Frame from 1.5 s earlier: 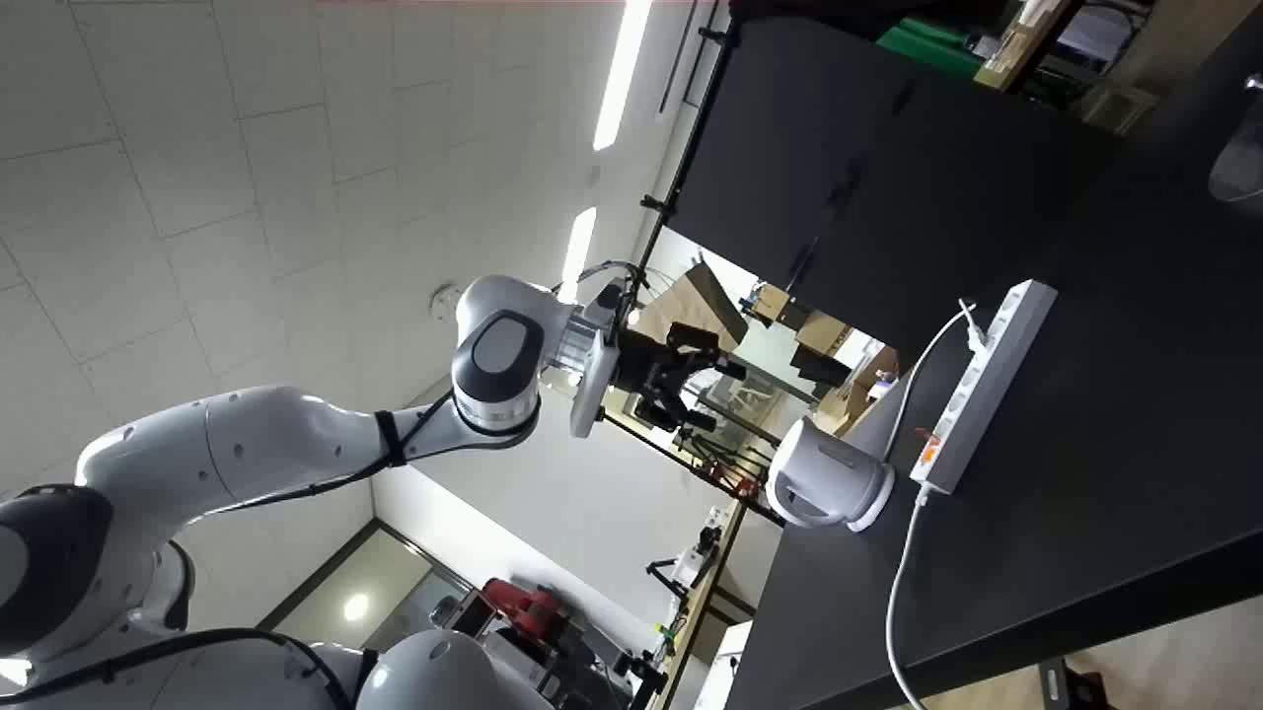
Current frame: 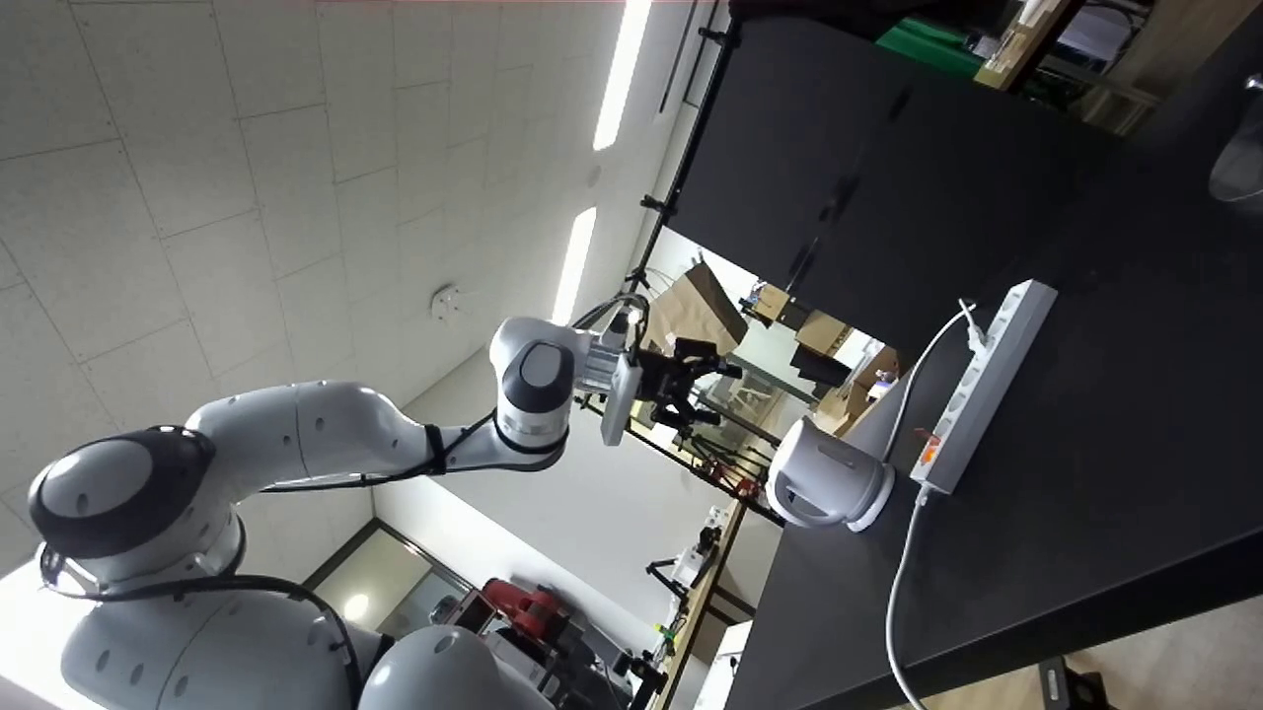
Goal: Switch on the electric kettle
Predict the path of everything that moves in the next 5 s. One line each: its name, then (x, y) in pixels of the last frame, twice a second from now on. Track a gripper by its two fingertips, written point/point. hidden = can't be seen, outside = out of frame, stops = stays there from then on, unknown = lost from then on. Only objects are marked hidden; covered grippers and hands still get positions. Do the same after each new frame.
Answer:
gripper: (739, 373)/(720, 418) (730, 418)/(711, 457) (728, 433)/(708, 471) (729, 432)/(709, 470) (741, 405)/(724, 436) (752, 453)/(733, 478) (756, 473)/(736, 493) (757, 483)/(737, 502) (760, 483)/(740, 502) (762, 485)/(742, 504) (772, 483)/(753, 501)

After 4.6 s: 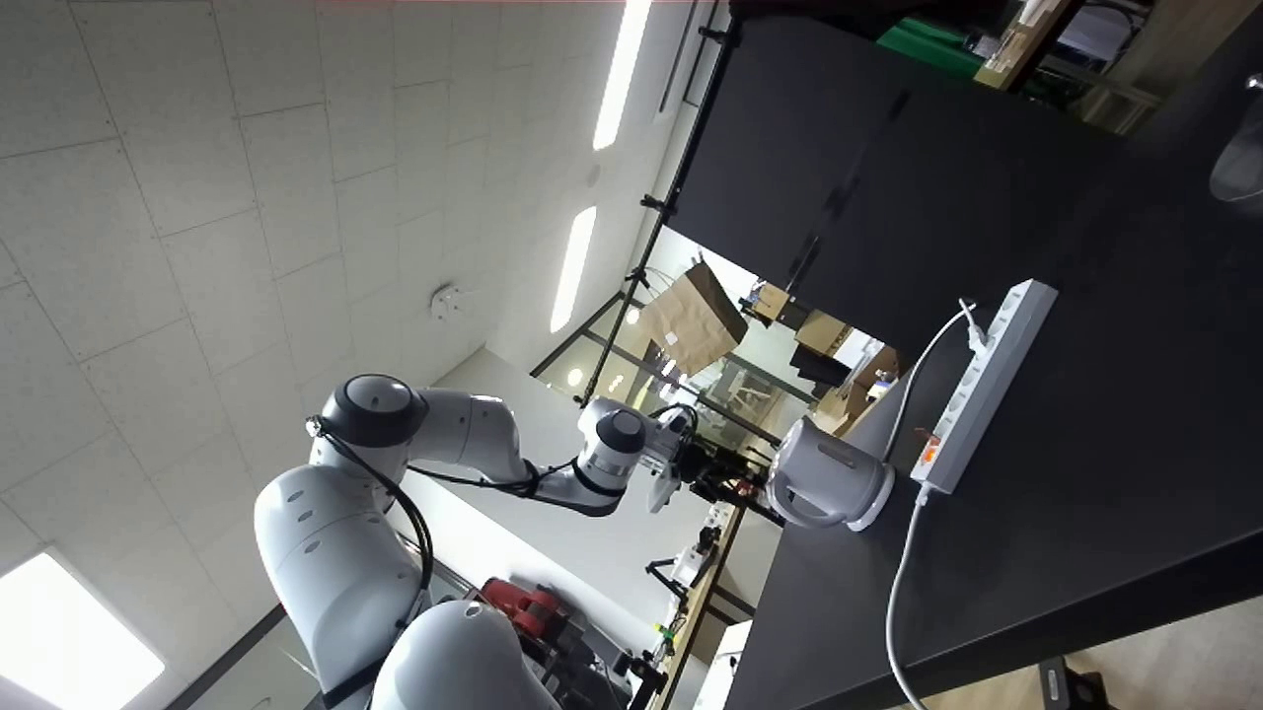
gripper: (763, 485)/(743, 504) (773, 482)/(753, 501) (770, 480)/(751, 500) (765, 482)/(745, 502) (762, 484)/(742, 504) (763, 484)/(743, 505) (767, 485)/(746, 504) (780, 483)/(759, 503) (787, 485)/(766, 505) (769, 474)/(749, 494) (734, 458)/(714, 479)

